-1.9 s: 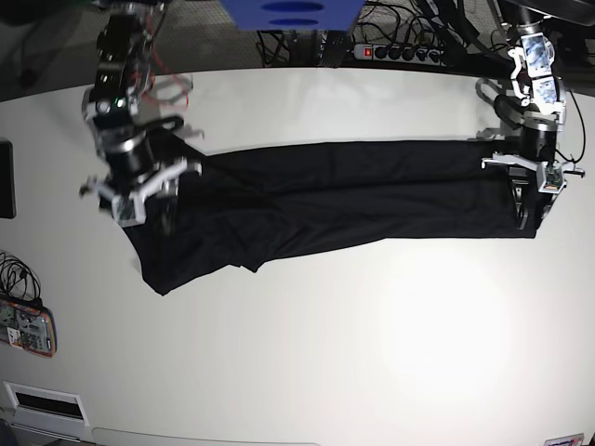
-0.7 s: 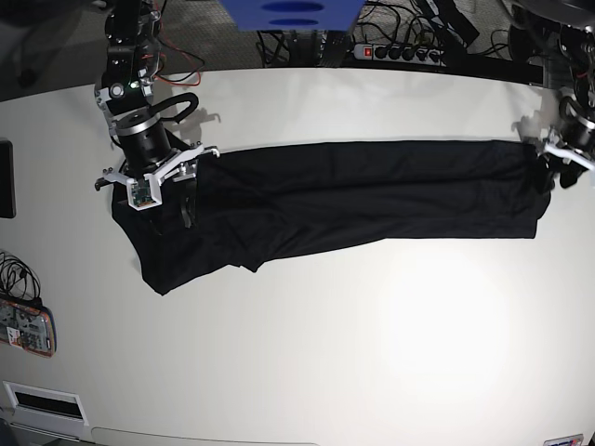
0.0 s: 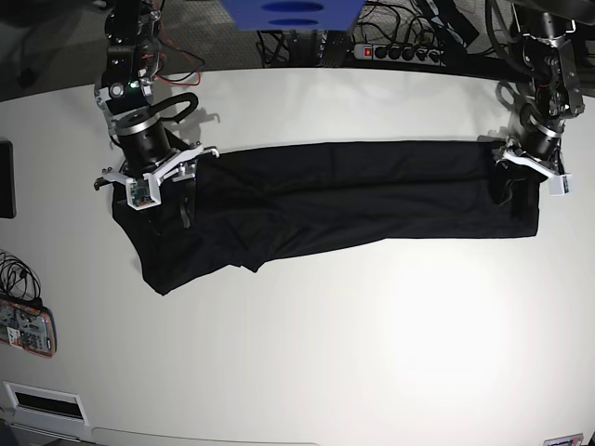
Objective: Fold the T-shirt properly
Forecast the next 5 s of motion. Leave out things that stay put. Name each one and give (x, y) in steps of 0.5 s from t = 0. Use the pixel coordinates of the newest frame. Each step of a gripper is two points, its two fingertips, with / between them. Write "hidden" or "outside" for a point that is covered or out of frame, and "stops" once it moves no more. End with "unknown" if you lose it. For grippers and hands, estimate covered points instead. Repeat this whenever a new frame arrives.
black T-shirt: (310, 203) (310, 203) (330, 202) (321, 202) (314, 202) (314, 202) (314, 202) (314, 202) (314, 202) (314, 202) (321, 204)
robot's left gripper: (523, 198)/(502, 203) (511, 200)/(508, 201) (509, 235)/(506, 235) (423, 224)/(420, 223) (374, 204)/(336, 177) (397, 238)/(350, 210) (500, 226)/(450, 212) (557, 202)/(505, 193) (555, 195)/(504, 185) stops
robot's right gripper: (179, 215)/(152, 220) (179, 215)/(151, 220) (179, 214)/(152, 219) (179, 215)/(152, 219) (179, 215)/(152, 219) (134, 198)/(108, 199) (155, 220)/(129, 218) (172, 200)/(148, 200) (177, 199)/(144, 198) (189, 193)/(152, 189) (257, 192)/(222, 192)

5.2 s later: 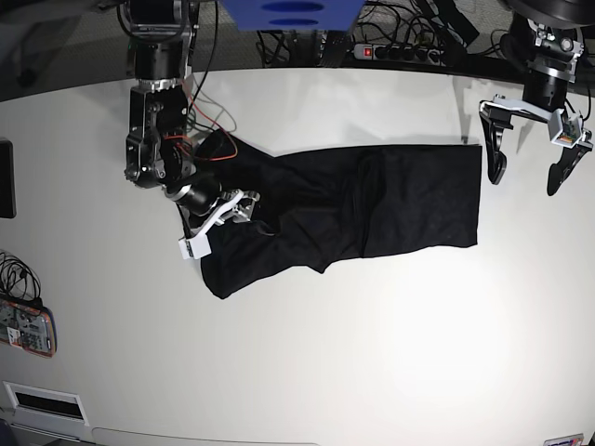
black T-shirt: (325, 206) (325, 206) (310, 207) (286, 210) (286, 214) (310, 205) (311, 200) (317, 205) (318, 211) stops
robot's left gripper: (555, 195)/(503, 185) (555, 195)/(503, 185) (555, 195)/(503, 185) (554, 195)/(503, 185) (553, 195)/(502, 185) (554, 195)/(502, 185) (542, 194)/(491, 183) stops
robot's right gripper: (268, 206)/(234, 205) (247, 199)/(244, 198) (227, 199)/(225, 199) (153, 212)/(151, 213) (193, 242)/(191, 243) (286, 230)/(284, 232) (293, 197)/(291, 198) (308, 213)/(305, 213) (313, 238)/(311, 239) (319, 245)/(317, 245) (314, 249)/(312, 250)

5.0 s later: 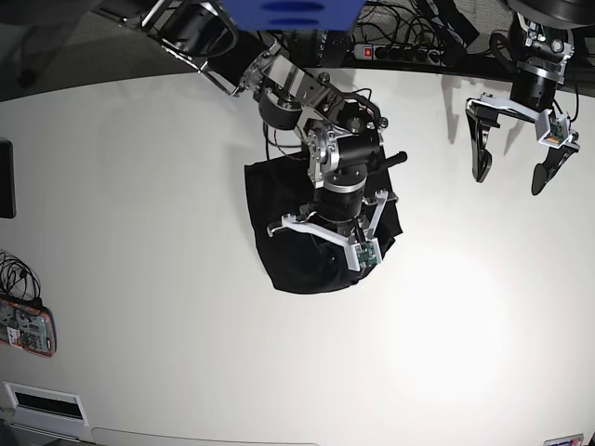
black T-shirt: (321, 215) (332, 205) (340, 196) (342, 195) (343, 194) (343, 194) (340, 194) (331, 190) (337, 162) (338, 162) (341, 172)
robot's left gripper: (538, 195)/(487, 183) (538, 194)/(486, 182) (538, 194)/(486, 183) (532, 198)/(481, 184) (435, 192)/(382, 171) (420, 180)/(371, 162) (427, 179)/(380, 161) (467, 199)/(420, 184) (462, 222)/(416, 205) (443, 178)/(390, 154) (402, 165)/(357, 145)
robot's right gripper: (314, 249)/(312, 250) (355, 193)/(352, 194) (397, 164)/(360, 184) (406, 209)/(364, 233) (342, 258)/(298, 275) (310, 287)/(269, 298) (312, 267)/(273, 278) (281, 227)/(244, 238) (278, 193)/(240, 205) (272, 198)/(234, 209) (272, 205)/(233, 216)

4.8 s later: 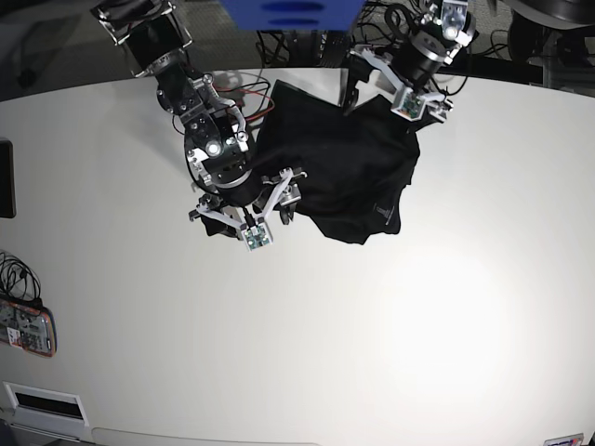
black T-shirt: (338, 162) (346, 186) (350, 211) (346, 239) (343, 249) stops
robot's left gripper: (400, 145)/(353, 124) (409, 186)/(365, 165) (411, 236)/(369, 210) (421, 281)/(383, 254) (415, 311)/(375, 278) (508, 268)/(450, 253) (553, 205)/(496, 207) (546, 160)/(486, 154) (536, 106)/(480, 92) (492, 65)/(450, 39) (455, 40)/(416, 20)
robot's right gripper: (272, 211)/(233, 222) (277, 215)/(237, 227) (274, 202)/(233, 215) (272, 196)/(232, 208) (274, 192)/(235, 209) (237, 225)/(200, 245) (131, 272)/(79, 268) (85, 222)/(35, 214) (115, 139)/(71, 142) (112, 56)/(76, 65) (125, 13)/(94, 23)

